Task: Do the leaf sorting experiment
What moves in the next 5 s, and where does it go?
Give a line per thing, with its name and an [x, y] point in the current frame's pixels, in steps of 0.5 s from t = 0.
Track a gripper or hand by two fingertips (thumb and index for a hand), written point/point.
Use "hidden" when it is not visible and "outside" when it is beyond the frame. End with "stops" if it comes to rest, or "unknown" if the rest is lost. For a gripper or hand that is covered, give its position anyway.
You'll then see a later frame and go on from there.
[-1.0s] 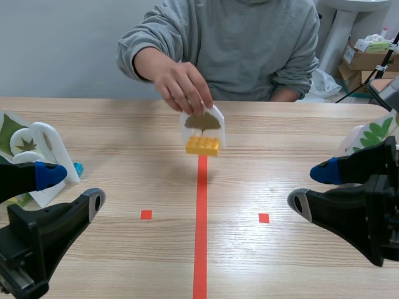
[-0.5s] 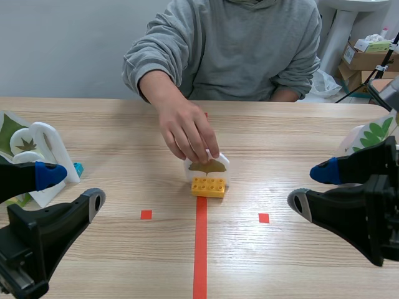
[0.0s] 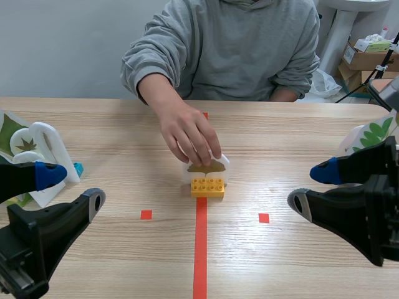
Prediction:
human hand: [206, 150]/[219, 156] [206, 120]/[211, 125] [206, 95]/[205, 100] outside outside outside outside [194, 101]/[189, 108] [191, 100]/[185, 107] [188, 99]/[182, 107] outside
robot's left gripper: [67, 174]/[98, 190] [67, 174]/[98, 190] [67, 174]/[98, 190] [67, 174]/[98, 190] [71, 158]/[99, 176] [104, 160]/[124, 180] [138, 157]/[155, 175] [182, 163]/[198, 181] [201, 163]/[217, 181] [206, 166]/[213, 174] [210, 168]/[210, 169]

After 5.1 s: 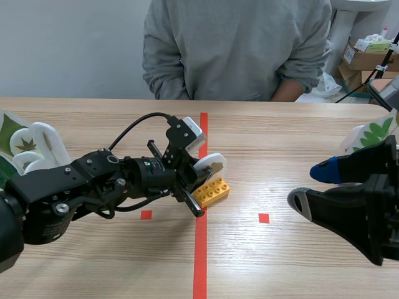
white ginkgo leaf card with yellow brick base: [208, 180] [205, 171] [132, 165] [73, 179] [40, 186] [33, 186] [26, 185] stops
small white card with brownish leaf: [37, 178] [37, 178] [37, 178] [37, 178] [35, 175] [31, 169] [27, 164] stops
white card with maple leaf: [29, 148] [29, 148] [29, 148] [29, 148] [30, 148] [33, 144] [36, 141] stops
robot's left gripper: [210, 169]/[211, 169] [206, 161]/[206, 162] [132, 152]/[132, 152] [69, 169]/[70, 169] [32, 187]/[33, 187] [22, 180]/[22, 180] [19, 177]/[22, 177] [4, 177]/[40, 179] outside/[18, 140] [33, 147]/[68, 163] [55, 159]/[87, 185]

